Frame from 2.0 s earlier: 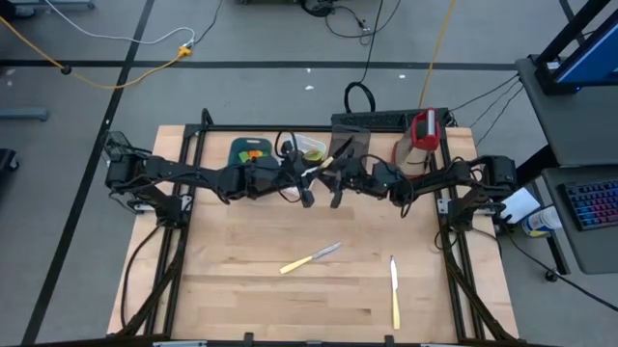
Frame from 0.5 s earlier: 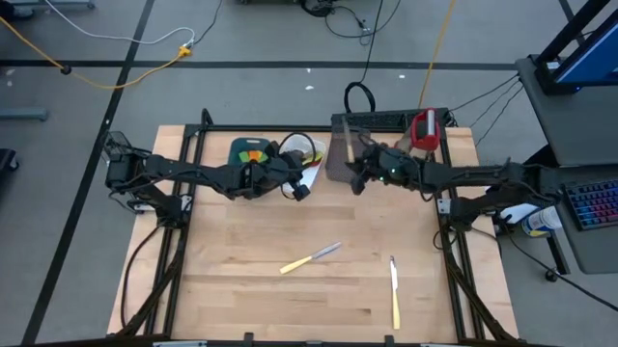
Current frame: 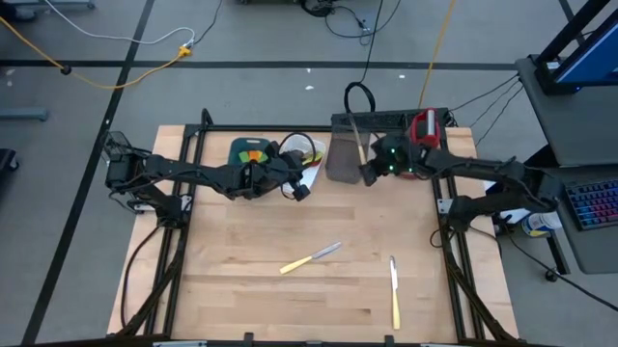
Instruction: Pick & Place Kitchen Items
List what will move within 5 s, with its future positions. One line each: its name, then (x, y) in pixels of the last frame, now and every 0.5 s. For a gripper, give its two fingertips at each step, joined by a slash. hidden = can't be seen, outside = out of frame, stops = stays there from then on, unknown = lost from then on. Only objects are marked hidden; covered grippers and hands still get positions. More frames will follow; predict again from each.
yellow-handled knife: (357, 139) (356, 158) (358, 171) (353, 165) (351, 159) stops
robot's left gripper: (306, 159)/(309, 162) (306, 159)/(309, 162) (307, 159)/(309, 162) (307, 159)/(309, 162) (307, 159)/(309, 162) (311, 167)/(313, 170) (312, 183)/(313, 187) (308, 209)/(309, 218) (305, 243)/(307, 254) (298, 257)/(299, 269) (293, 253)/(293, 257)
robot's right gripper: (360, 166)/(361, 165) (355, 179)/(356, 178) (354, 184)/(356, 185) (355, 172)/(358, 175) (357, 166)/(361, 168) (349, 164)/(351, 162) (339, 181)/(339, 175) (332, 196)/(329, 186) (333, 212)/(327, 199) (332, 219)/(327, 204) (334, 221)/(330, 207)

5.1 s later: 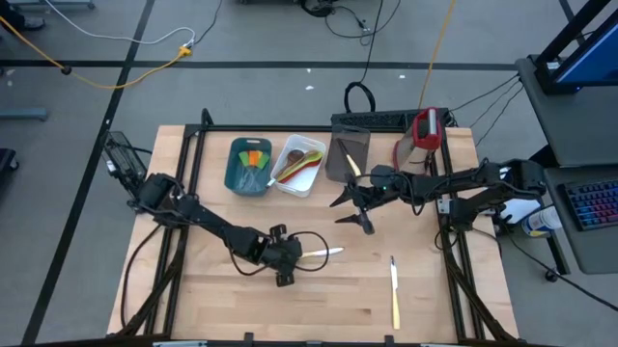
yellow-handled knife: (312, 254) (317, 228) (324, 199) (334, 185) (338, 184) (335, 184) (329, 186) (324, 188) (319, 182) (329, 165) (341, 151)
robot's left gripper: (294, 253)/(295, 256) (300, 235)/(301, 238) (303, 205)/(305, 208) (319, 191)/(321, 195) (323, 190)/(325, 194) (326, 186)/(328, 190) (326, 184)/(328, 188) (321, 189)/(324, 194) (319, 186)/(321, 190) stops
robot's right gripper: (334, 221)/(330, 207) (334, 222)/(329, 208) (335, 243)/(329, 229) (321, 211)/(323, 198) (313, 205)/(315, 192) (313, 198)/(315, 187) (313, 193)/(313, 189) (312, 197)/(313, 192) (326, 198)/(327, 194) (342, 184)/(344, 182) (357, 171)/(359, 168)

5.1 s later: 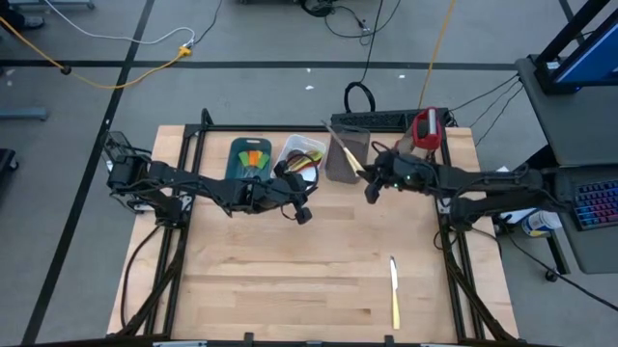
yellow-handled knife: (344, 148) (350, 154) (355, 160) (354, 158) stops
robot's left gripper: (316, 183)/(318, 187) (313, 177)/(315, 181) (310, 173)/(312, 177) (309, 174)/(312, 177) (309, 174)/(312, 178) (309, 174)/(312, 178) (309, 174)/(312, 178) (309, 174)/(312, 177) (313, 160)/(316, 164) (309, 139)/(313, 142) (307, 134)/(310, 137)
robot's right gripper: (358, 171)/(359, 168) (364, 174)/(365, 173) (364, 175)/(366, 175) (365, 164)/(367, 165) (365, 162)/(369, 162) (360, 159)/(363, 157) (352, 195)/(351, 189) (360, 248)/(360, 242) (383, 277)/(390, 274) (388, 307)/(398, 307) (392, 311)/(402, 310)

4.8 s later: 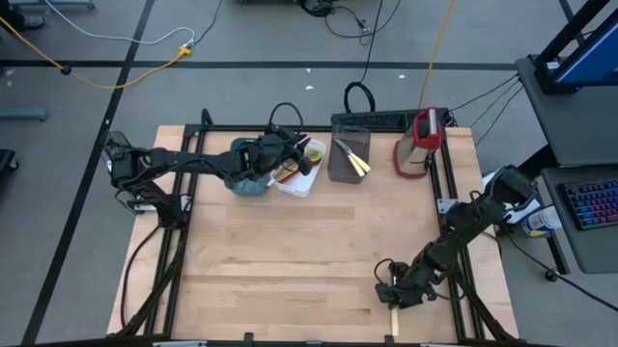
yellow-handled knife: (394, 299) (394, 299) (376, 285) (364, 263) (359, 246) (359, 246) (359, 246) (358, 246) (357, 243) (360, 227) (367, 201)
robot's right gripper: (391, 311)/(400, 311) (391, 300)/(400, 300) (383, 289)/(385, 289) (372, 256)/(373, 255) (368, 235)/(370, 233) (362, 250)/(366, 243) (362, 263)/(367, 257) (365, 264)/(370, 259) (377, 244)/(380, 237) (377, 240)/(379, 237) (386, 208)/(388, 206)

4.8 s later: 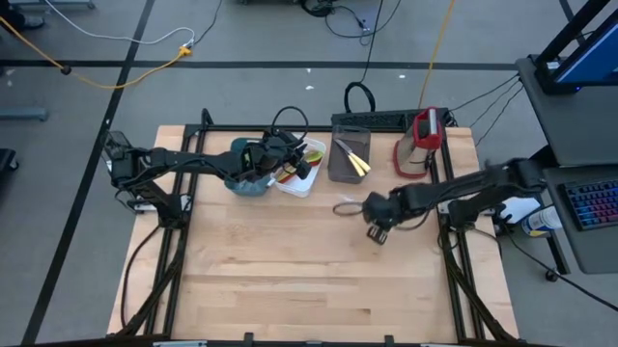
yellow-handled knife: (367, 207) (367, 191) (366, 175) (359, 172) (359, 170) (353, 164) stops
robot's left gripper: (304, 141)/(307, 144) (303, 142)/(306, 145) (303, 142)/(306, 145) (301, 145)/(304, 148) (301, 145)/(304, 148) (301, 144)/(304, 147) (301, 144)/(303, 147) (302, 146)/(303, 148) (273, 146)/(274, 147) (250, 154)/(250, 154) (238, 161)/(238, 162)
robot's right gripper: (380, 221)/(382, 217) (376, 202)/(378, 200) (369, 183)/(372, 184) (353, 175)/(355, 177) (359, 171)/(360, 174) (356, 166)/(359, 171) (350, 153)/(349, 156) (360, 179)/(359, 178) (371, 186)/(371, 185) (380, 168)/(380, 168) (383, 173)/(383, 173)

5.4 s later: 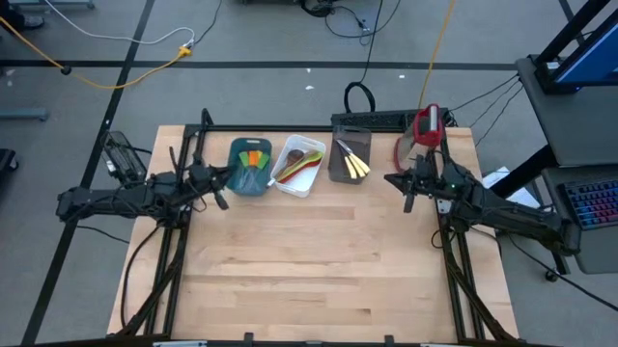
robot's left gripper: (239, 167)/(239, 167) (231, 167)/(231, 168) (233, 170)/(233, 171) (235, 173)/(235, 173) (236, 174)/(236, 174) (235, 174)/(235, 174) (236, 175)/(236, 175) (239, 181)/(239, 181) (240, 187)/(240, 187) (241, 190)/(241, 191) (242, 196)/(242, 196)
robot's right gripper: (386, 176)/(386, 176) (391, 176)/(391, 176) (388, 176)/(388, 176) (384, 189)/(384, 189) (388, 197)/(388, 197) (394, 197)/(394, 197) (391, 199)/(391, 199) (389, 210)/(389, 210) stops

